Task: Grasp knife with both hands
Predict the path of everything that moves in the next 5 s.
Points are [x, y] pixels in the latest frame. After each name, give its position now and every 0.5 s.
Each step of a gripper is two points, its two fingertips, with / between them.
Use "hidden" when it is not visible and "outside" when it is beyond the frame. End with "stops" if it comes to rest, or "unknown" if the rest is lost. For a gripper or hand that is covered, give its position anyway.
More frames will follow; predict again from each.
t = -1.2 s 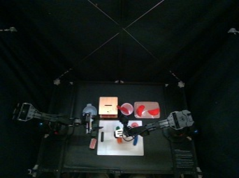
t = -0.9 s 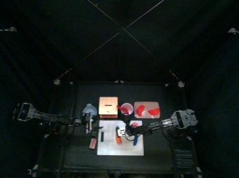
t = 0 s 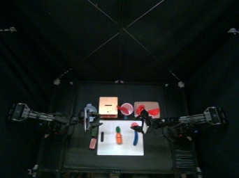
red plastic knife: [123, 109] [123, 109] [123, 109] [123, 109] [123, 109] [123, 109] [123, 109] [124, 109] [127, 108] [129, 106] [132, 102]
left gripper: [103, 123]/[102, 115] [103, 121]/[102, 113] [103, 120]/[102, 113] [103, 119]/[102, 112] [102, 116]/[101, 108] stops
right gripper: [130, 128]/[132, 126] [131, 125]/[132, 124] [126, 117]/[131, 109] [130, 116]/[129, 107] [128, 113]/[125, 105] [123, 111]/[119, 105] [121, 110]/[118, 106] [121, 109]/[120, 107] [124, 106]/[122, 105] [129, 104]/[127, 103] [133, 100]/[131, 99]

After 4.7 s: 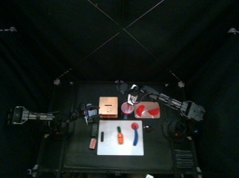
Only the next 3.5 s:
red plastic knife: [130, 104] [133, 101] [127, 106] [122, 111] [118, 114] [118, 114] [119, 124] [121, 128]
left gripper: [102, 115]/[100, 107] [102, 115]/[100, 108] [104, 116]/[106, 107] [112, 119]/[112, 110] [116, 121]/[115, 113] [113, 120]/[112, 117] [112, 126]/[112, 125] [112, 129]/[112, 128]
right gripper: [131, 102]/[129, 101] [135, 99]/[133, 98] [133, 101]/[133, 100] [127, 106]/[126, 105] [122, 110]/[122, 108] [122, 111]/[122, 109] [125, 121]/[124, 120] [129, 128]/[129, 126]

